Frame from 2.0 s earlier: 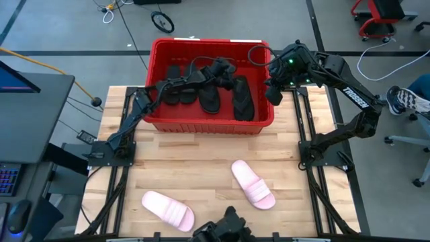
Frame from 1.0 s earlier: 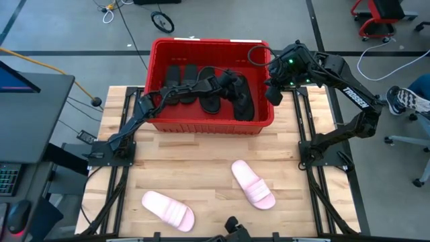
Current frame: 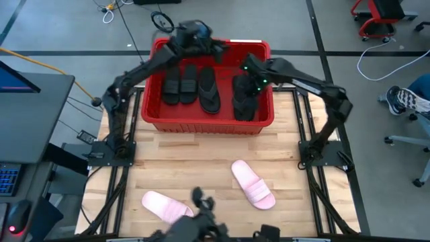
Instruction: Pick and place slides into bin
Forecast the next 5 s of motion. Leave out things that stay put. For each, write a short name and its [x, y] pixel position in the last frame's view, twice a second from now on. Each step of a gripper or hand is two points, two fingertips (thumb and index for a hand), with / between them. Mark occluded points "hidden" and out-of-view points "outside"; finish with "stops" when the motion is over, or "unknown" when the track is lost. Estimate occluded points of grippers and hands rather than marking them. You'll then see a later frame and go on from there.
black flip-flop: [243, 98] [243, 98] [243, 98] [242, 98] [242, 97] [242, 97] [243, 97] [235, 92] [230, 90] stops
robot's left gripper: [225, 43]/[230, 47] [195, 16]/[201, 20] [193, 13]/[199, 19] [189, 11]/[195, 16] [181, 6]/[187, 11] [181, 7]/[187, 13] [183, 11]/[188, 16] [183, 11]/[189, 16] [183, 12]/[189, 16] [183, 16]/[189, 21] [202, 54]/[203, 60]
robot's right gripper: [244, 98]/[245, 93] [240, 105]/[240, 100] [235, 107]/[235, 103] [236, 98]/[236, 97] [233, 90]/[233, 89] [234, 100]/[237, 96] [236, 107]/[238, 103] [224, 89]/[224, 89] [223, 90]/[223, 89] [226, 93]/[227, 90] [235, 90]/[236, 86]

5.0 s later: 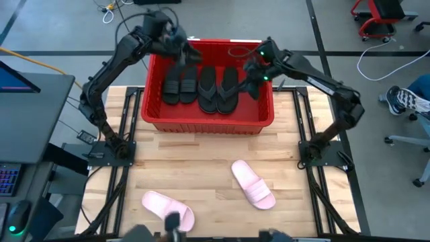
pink slide sandal: [253, 184] [253, 184] [254, 185] [254, 187] [255, 189] [254, 190] [249, 181] [244, 121] [247, 77] [247, 86] [248, 89]
robot's left gripper: [202, 54]/[203, 60] [208, 89]/[207, 94] [210, 90]/[212, 96] [211, 92]/[212, 97] [217, 95]/[217, 101] [216, 95]/[217, 101] [211, 104]/[212, 109] [208, 107]/[210, 111] [209, 109]/[211, 114] [210, 103]/[212, 108] [210, 101]/[212, 107]
robot's right gripper: [235, 90]/[236, 86] [253, 153]/[250, 149] [267, 174]/[263, 170] [260, 181]/[256, 177] [262, 191]/[259, 187] [260, 194]/[258, 191] [252, 192]/[252, 191] [244, 131]/[244, 131] [251, 80]/[251, 80] [249, 87]/[249, 87] [252, 89]/[252, 88]

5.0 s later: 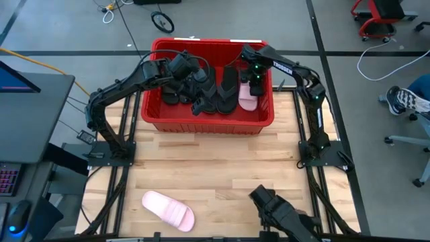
pink slide sandal: [168, 210] [168, 210] [168, 210] [168, 211] [168, 211] [168, 211] [169, 213] [174, 215] [178, 216] [180, 216] [189, 204]
robot's left gripper: [210, 101]/[212, 107] [210, 101]/[212, 107] [189, 129]/[193, 134] [174, 169]/[180, 175] [155, 208]/[163, 213] [163, 218]/[170, 222] [159, 214]/[166, 218] [167, 220]/[174, 225] [176, 216]/[182, 221] [181, 218]/[186, 222] [200, 213]/[200, 213]
robot's right gripper: [252, 89]/[252, 88] [252, 84]/[252, 80] [248, 84]/[249, 81] [257, 107]/[256, 102] [255, 129]/[253, 124] [254, 150]/[252, 144] [256, 155]/[253, 149] [253, 148]/[250, 142] [253, 152]/[251, 146] [257, 162]/[255, 157] [257, 160]/[256, 156]

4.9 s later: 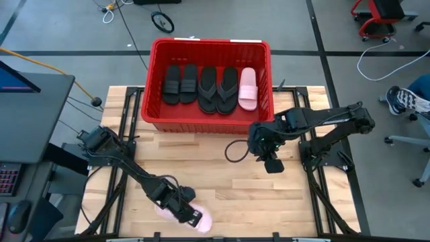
pink slide sandal: [183, 216] [203, 144] [206, 93] [207, 101] [205, 107] [204, 113] [206, 116] [210, 116] [215, 117] stops
robot's left gripper: [191, 219]/[191, 219] [216, 156]/[216, 156] [211, 86]/[211, 86] [215, 105]/[216, 105] [207, 121]/[208, 121] [207, 119]/[212, 118] [215, 103]/[220, 101] [206, 94]/[212, 94] [208, 94]/[214, 95] [182, 84]/[185, 87] [146, 89]/[146, 97]
robot's right gripper: [257, 162]/[256, 157] [266, 152]/[265, 148] [270, 137]/[269, 132] [269, 137]/[268, 132] [269, 137]/[268, 132] [269, 137]/[268, 132] [269, 137]/[268, 132] [269, 137]/[268, 132] [269, 135]/[269, 131] [293, 127]/[293, 123] [311, 119]/[311, 115]

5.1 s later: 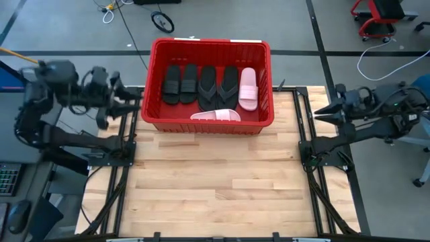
robot's left gripper: [145, 97]/[143, 106] [178, 135]/[173, 144] [170, 144]/[164, 153] [169, 145]/[164, 154] [161, 149]/[154, 158] [156, 147]/[151, 156] [150, 148]/[143, 157] [151, 147]/[145, 156] [162, 142]/[158, 150] [166, 142]/[164, 149] [166, 142]/[164, 149]
robot's right gripper: [313, 119]/[312, 114] [299, 142]/[297, 138] [299, 141]/[297, 137] [288, 145]/[286, 142] [289, 151]/[286, 148] [281, 147]/[279, 143] [277, 149]/[275, 145] [277, 149]/[275, 146] [272, 144]/[271, 141] stops

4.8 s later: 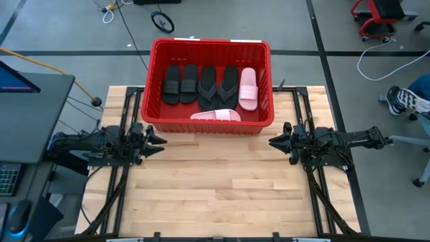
human hand: outside outside outside outside outside [3, 219]/[15, 204] [2, 220]/[14, 207] [3, 216]/[12, 203] [6, 213]/[17, 201] [5, 216]/[16, 201] [1, 220]/[5, 206]

